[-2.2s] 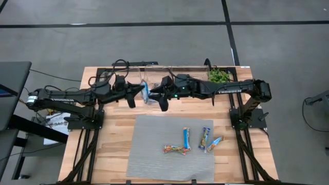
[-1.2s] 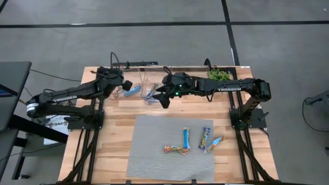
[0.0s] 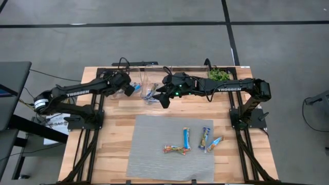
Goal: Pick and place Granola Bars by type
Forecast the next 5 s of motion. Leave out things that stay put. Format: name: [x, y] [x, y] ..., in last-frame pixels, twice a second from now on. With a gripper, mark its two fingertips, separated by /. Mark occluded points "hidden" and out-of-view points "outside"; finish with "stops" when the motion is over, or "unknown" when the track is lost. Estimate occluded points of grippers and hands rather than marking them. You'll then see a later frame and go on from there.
red multicolored granola bar: [175, 150] [175, 150] [175, 150] [175, 150] [175, 150] [175, 150] [174, 147] [161, 141] [147, 129] [136, 107] [134, 94]
robot's left gripper: [122, 78]/[126, 82] [128, 67]/[132, 70] [131, 82]/[129, 88] [135, 96]/[132, 103] [136, 98]/[133, 104] [136, 100]/[134, 106] [136, 100]/[134, 106] [135, 101]/[134, 106] [136, 97]/[135, 102] [136, 93]/[136, 98] [133, 84]/[135, 88]
robot's right gripper: [153, 97]/[156, 91] [156, 109]/[157, 103] [166, 134]/[166, 129] [172, 144]/[173, 136] [176, 153]/[177, 145] [176, 151]/[177, 144] [176, 148]/[176, 145] [166, 145]/[166, 145] [147, 132]/[147, 132] [137, 109]/[137, 109] [136, 96]/[136, 96]

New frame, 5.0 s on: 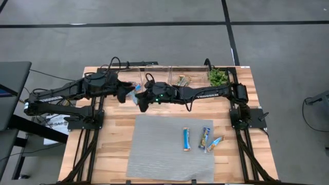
red multicolored granola bar: [134, 94] [133, 92] [133, 90] [133, 90] [131, 89] [123, 85] [115, 82] [116, 81] [120, 82] [130, 82] [130, 82]
robot's left gripper: [133, 84]/[135, 88] [130, 80]/[133, 83] [130, 80]/[133, 83] [132, 82]/[132, 82] [132, 82]/[132, 82] [127, 78]/[127, 78] [114, 67]/[114, 67] [117, 72]/[117, 72] [118, 74]/[118, 74] [120, 77]/[122, 79] [122, 77]/[126, 80]
robot's right gripper: [136, 96]/[136, 96] [136, 91]/[136, 91] [133, 91]/[133, 91] [133, 92]/[133, 92] [133, 92]/[133, 92] [134, 93]/[138, 89] [137, 97]/[141, 91] [137, 98]/[141, 93] [138, 101]/[141, 96] stops

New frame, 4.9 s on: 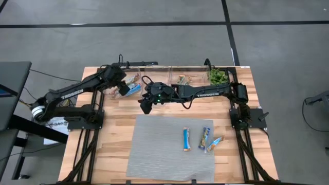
robot's left gripper: [121, 77]/[125, 80] [117, 74]/[120, 78] [112, 81]/[114, 85] [122, 88]/[123, 92] [125, 92]/[126, 96] [126, 95]/[127, 99] [126, 97]/[127, 102] [128, 99]/[128, 104] [130, 104]/[130, 109] stops
robot's right gripper: [138, 101]/[142, 96] [139, 102]/[143, 97] [141, 104]/[144, 99] [145, 108]/[148, 103] [148, 114]/[150, 108] [149, 118]/[152, 112] [149, 119]/[152, 114] [150, 121]/[152, 115] [164, 127]/[165, 120] [179, 131]/[179, 124] [192, 134]/[193, 127]

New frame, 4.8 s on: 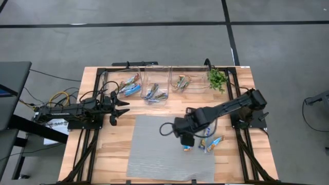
blue and orange granola bar: [187, 139] [187, 139] [187, 139] [187, 139] [186, 138] [173, 133] [179, 109] [185, 85] [189, 77] [192, 81] [192, 81]
robot's right gripper: [185, 132]/[186, 125] [191, 139]/[195, 133] [183, 138]/[189, 135] [185, 141]/[191, 138] [186, 140]/[188, 139] [173, 135]/[174, 134] [172, 103]/[172, 103] [184, 76]/[185, 75] [190, 79]/[191, 78] [187, 82]/[192, 79] [181, 104]/[184, 100]

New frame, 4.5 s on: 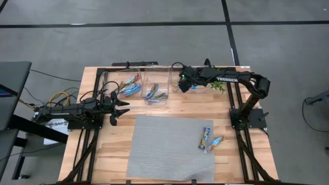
dark blue granola bar: [205, 138] [205, 138] [205, 138] [205, 138] [204, 138] [203, 137] [189, 131] [167, 107] [161, 95] [160, 87] [160, 89]
robot's right gripper: [187, 82]/[192, 79] [181, 104]/[184, 100] [189, 136]/[194, 132] [200, 139]/[207, 137] [202, 140]/[209, 138] [201, 139]/[204, 138] [190, 135]/[190, 135] [163, 112]/[163, 111] [158, 88]/[159, 87] [156, 87]/[157, 87] [157, 89]/[160, 85]

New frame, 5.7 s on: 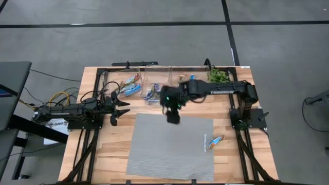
blue and orange granola bar: [215, 142] [215, 142] hidden hidden [216, 144] [206, 140] [190, 134] [186, 106] [185, 72] [185, 76] [185, 79]
robot's right gripper: [166, 115]/[167, 108] [194, 138]/[192, 130] [218, 143]/[215, 136] [221, 144]/[218, 138] [220, 144]/[218, 139] [217, 143]/[217, 142] [196, 142]/[196, 141] [174, 97]/[174, 96] [183, 75]/[184, 75] [188, 80]/[189, 79] [184, 83]/[188, 80]

